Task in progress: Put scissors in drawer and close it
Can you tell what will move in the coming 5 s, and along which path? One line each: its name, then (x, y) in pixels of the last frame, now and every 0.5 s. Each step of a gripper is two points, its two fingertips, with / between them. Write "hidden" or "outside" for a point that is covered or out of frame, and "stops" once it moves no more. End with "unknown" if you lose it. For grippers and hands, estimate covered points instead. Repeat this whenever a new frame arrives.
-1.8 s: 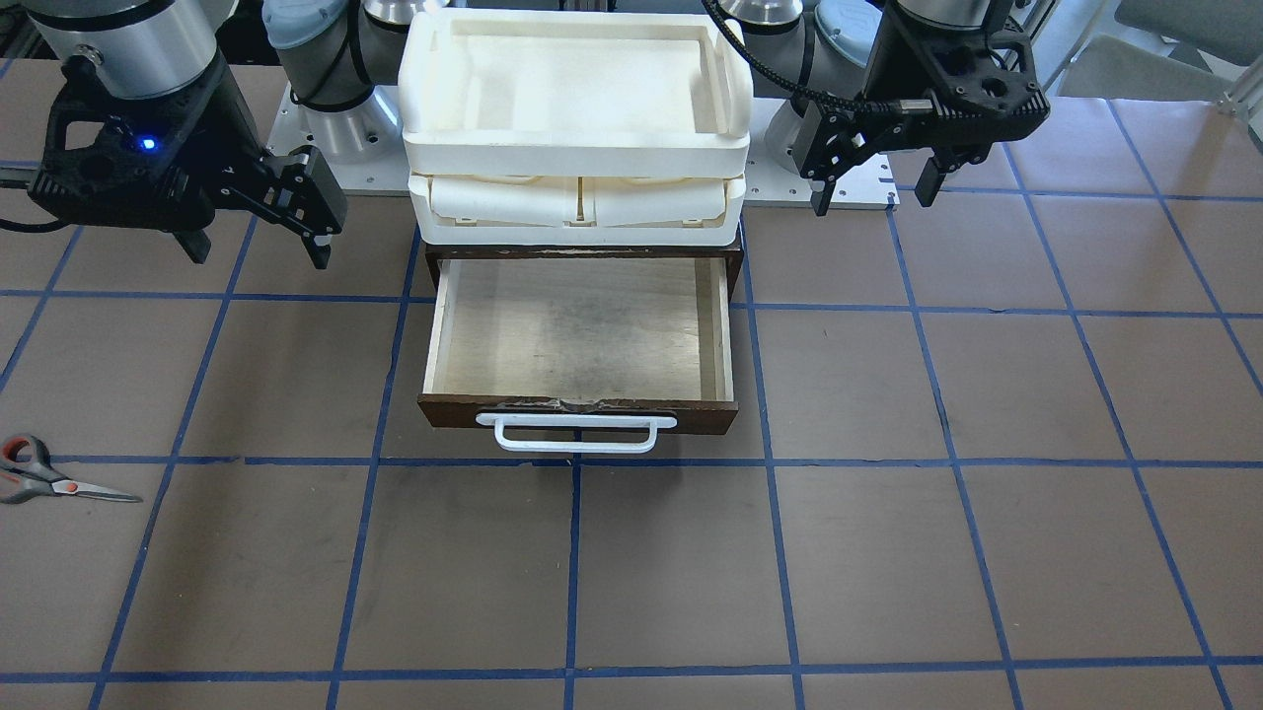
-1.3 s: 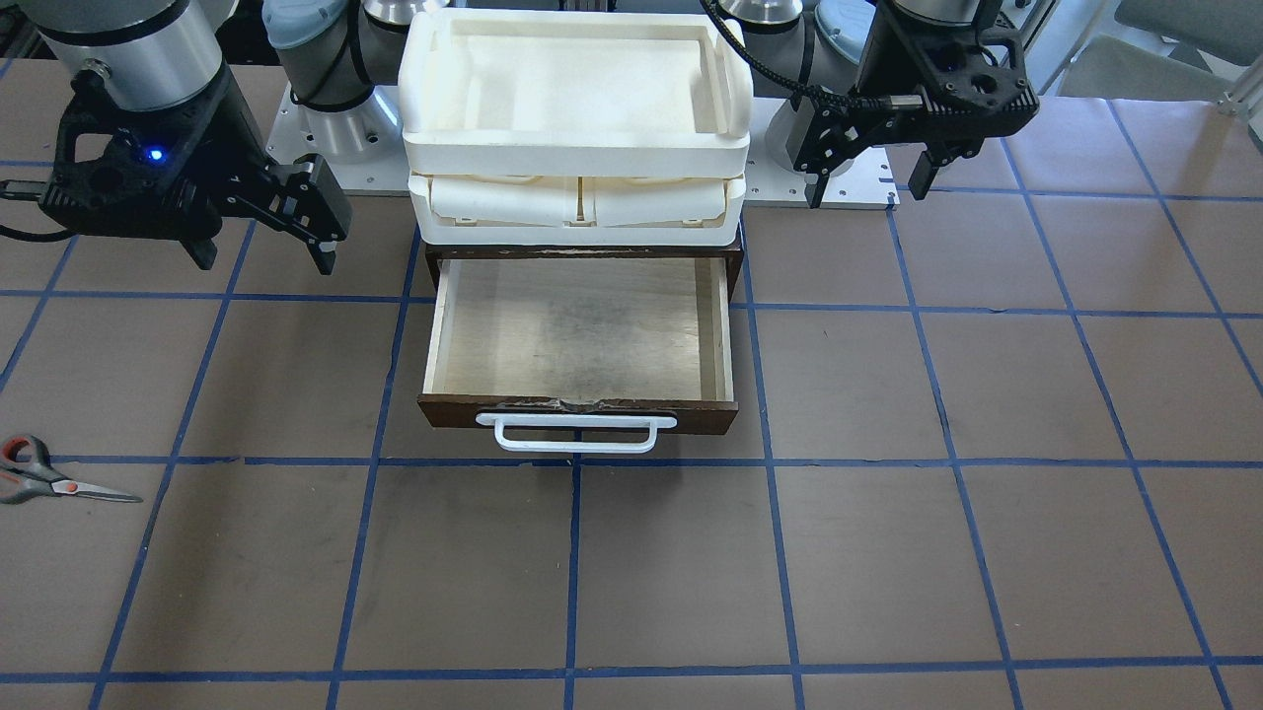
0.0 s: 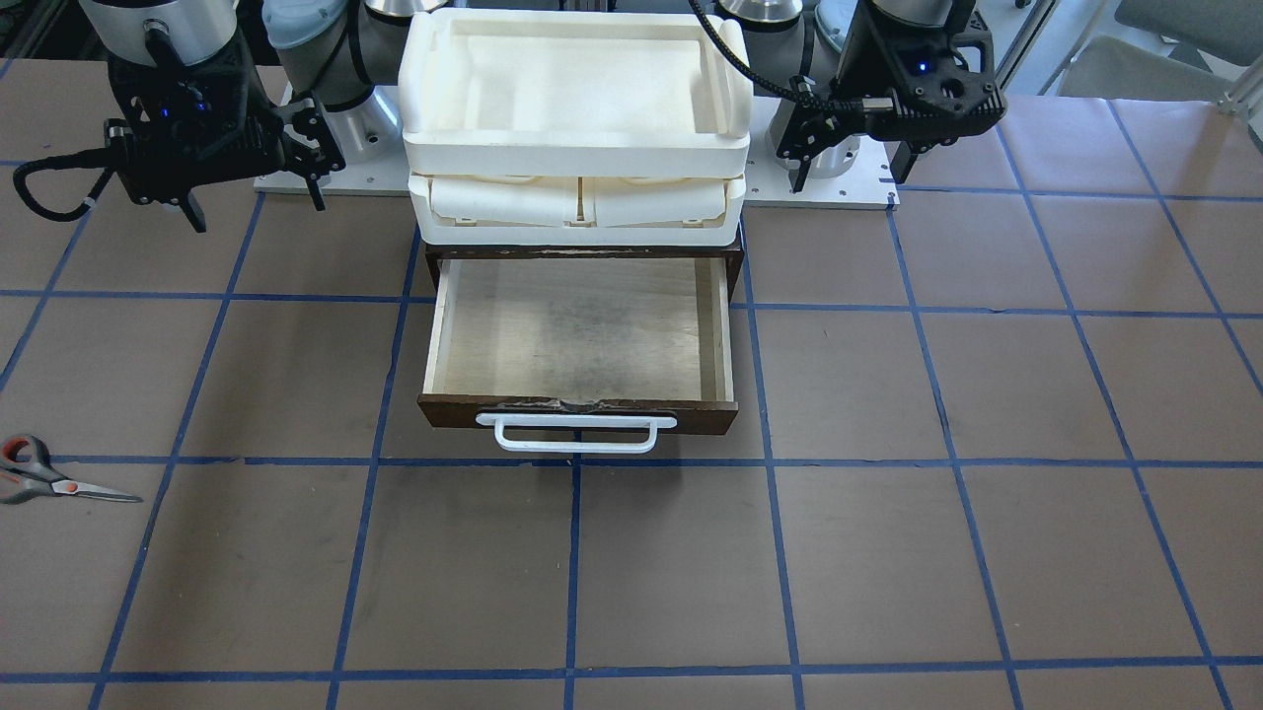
robot's left gripper: (898, 164)/(803, 174) (899, 161)/(804, 172) (902, 165)/(806, 175) (917, 191)/(817, 202) (905, 197)/(807, 205) (896, 183)/(798, 189) (908, 181)/(810, 188) (904, 174)/(807, 181) (894, 172)/(798, 179) stops
robot's right gripper: (327, 199)/(225, 222) (304, 198)/(207, 235) (213, 227)/(136, 290) (122, 302)/(79, 379) (90, 375)/(61, 448) (96, 385)/(70, 454) (109, 397)/(87, 463) (108, 407)/(89, 472) (108, 416)/(91, 474) (102, 426)/(88, 471) (97, 429)/(89, 455)

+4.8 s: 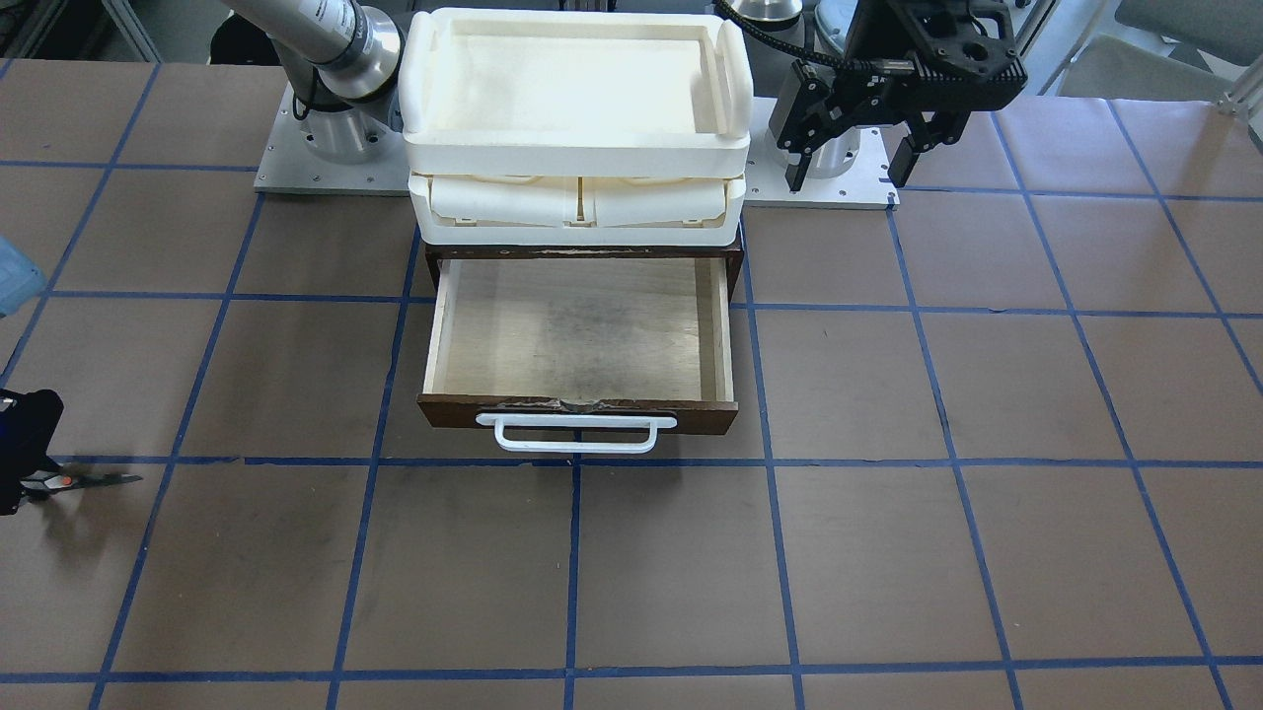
orange and grey scissors: (51, 473) (39, 472) (26, 470) (44, 455) (104, 424) (267, 393) (431, 362) (492, 351) (533, 344) (572, 337) (570, 339)
robot's left gripper: (894, 173)/(798, 180) (890, 182)/(795, 190) (888, 184)/(794, 192) (887, 190)/(793, 198) (885, 193)/(792, 201) (883, 199)/(790, 207) (883, 215)/(790, 223) (891, 219)/(796, 228) (886, 210)/(791, 219) (884, 204)/(789, 211) (881, 195)/(785, 200)
robot's right gripper: (98, 431)/(90, 460) (96, 427)/(89, 452) (68, 433)/(58, 458) (65, 420)/(51, 446) (136, 391)/(117, 418) (280, 367)/(260, 394) (446, 332)/(428, 356) (561, 304)/(552, 328) (584, 302)/(582, 326) stops

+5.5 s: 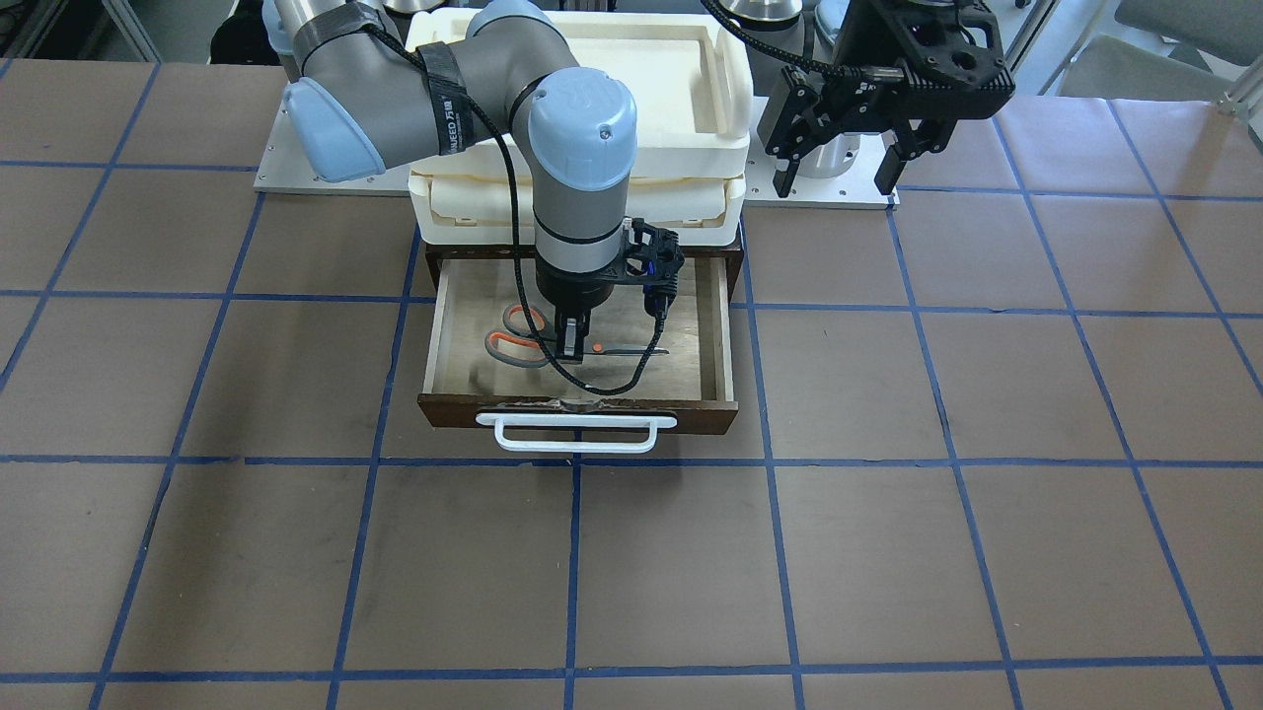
robot's left gripper: (881, 182)/(786, 188) (884, 169)/(789, 176) (882, 164)/(788, 170) (883, 164)/(789, 171) (879, 165)/(787, 173) (864, 178)/(779, 199) (811, 202)/(750, 252) (716, 239)/(668, 305) (700, 258)/(648, 324) (682, 358)/(615, 413) (661, 441)/(578, 465)
robot's right gripper: (583, 308)/(580, 332) (588, 306)/(584, 338) (582, 291)/(571, 359) (524, 286)/(491, 362) (419, 286)/(351, 353) (347, 276)/(249, 318) (317, 281)/(211, 306) (323, 286)/(217, 297) (323, 277)/(218, 276) stops

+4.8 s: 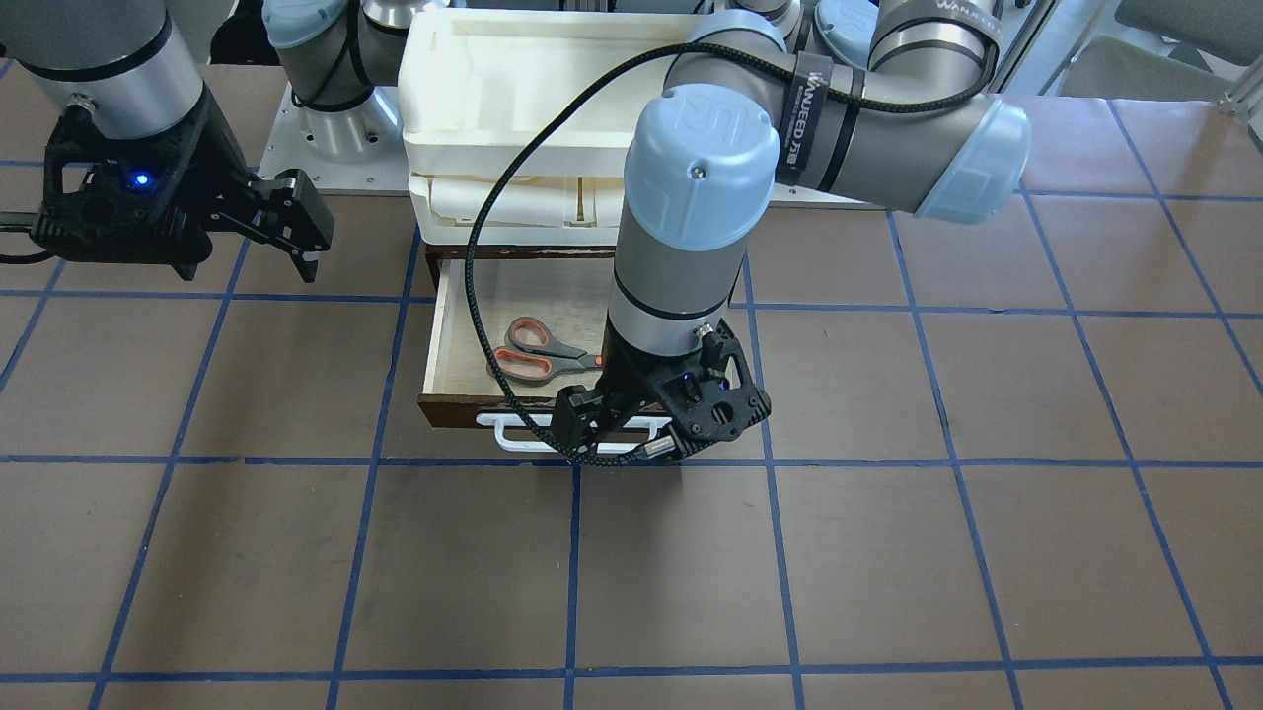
orange and grey scissors: (570, 355) (570, 355) (570, 355) (570, 355) (570, 355) (571, 354) (574, 348) (576, 323) (577, 299) (578, 276) hidden
wooden drawer with white handle: (578, 347) (578, 347) (578, 347) (578, 347) (578, 347) (580, 346) (586, 341) (586, 323) (586, 309) (586, 297) (585, 292)
robot's left gripper: (675, 402)/(596, 440) (651, 463)/(569, 472) (644, 472)/(567, 469) (648, 477)/(573, 472) (645, 465)/(571, 465) (645, 449)/(573, 452) (641, 428)/(569, 432) (627, 392)/(553, 396) (625, 358)/(549, 361) (626, 327)/(551, 330) (626, 320)/(549, 322)
robot's right gripper: (323, 271)/(219, 270) (323, 270)/(219, 269) (324, 269)/(221, 269) (324, 269)/(221, 269) (322, 269)/(219, 270) (321, 269)/(217, 269) (318, 271)/(214, 271) (314, 287)/(209, 287) (315, 310)/(211, 310) (328, 309)/(226, 311) (330, 311)/(230, 312)

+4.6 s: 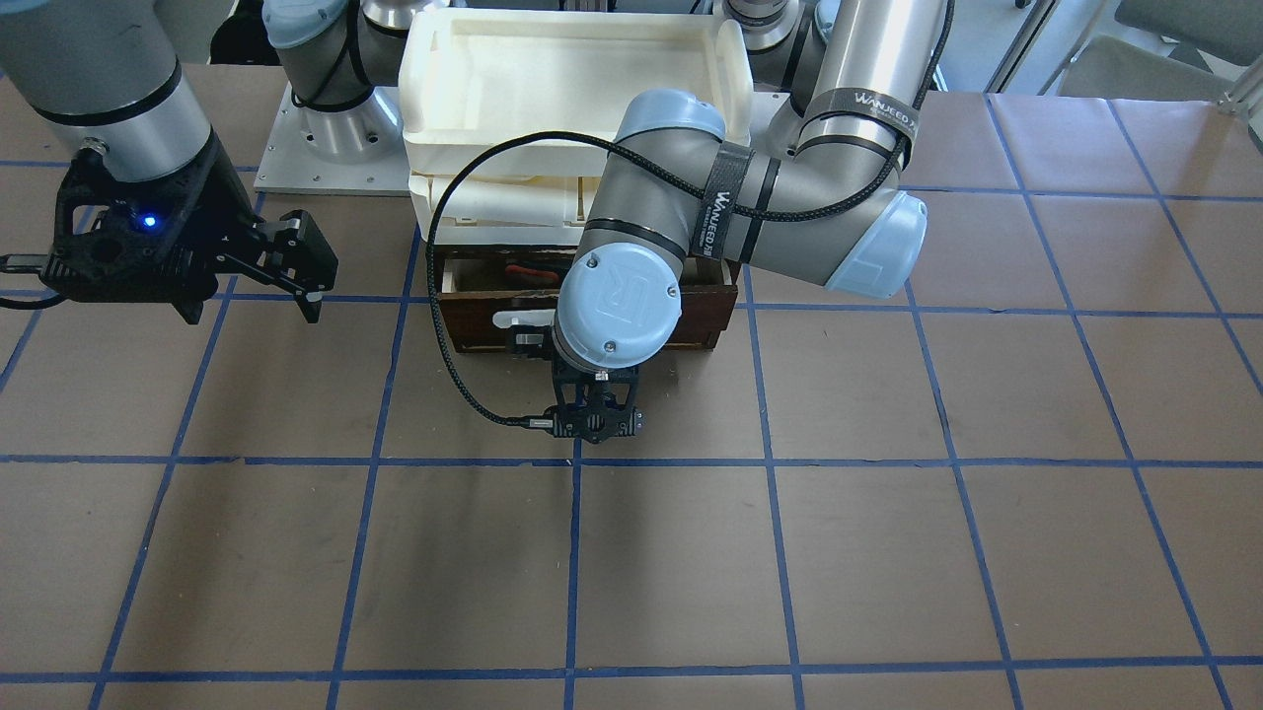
robot's left gripper: (626, 324)/(550, 327) (626, 319)/(550, 321) (629, 304)/(555, 307) (637, 283)/(563, 285) (634, 281)/(560, 282) (626, 270)/(552, 271) (633, 288)/(558, 289) (691, 318)/(605, 314) (806, 292)/(705, 289) (846, 265)/(744, 267) (853, 255)/(751, 258)
robot's right gripper: (329, 310)/(227, 311) (334, 312)/(233, 313) (343, 313)/(245, 315) (339, 308)/(239, 311) (347, 305)/(247, 309) (349, 305)/(250, 310) (354, 305)/(255, 310) (356, 310)/(258, 315) (353, 313)/(254, 318) (354, 315)/(256, 320) (343, 307)/(242, 311)

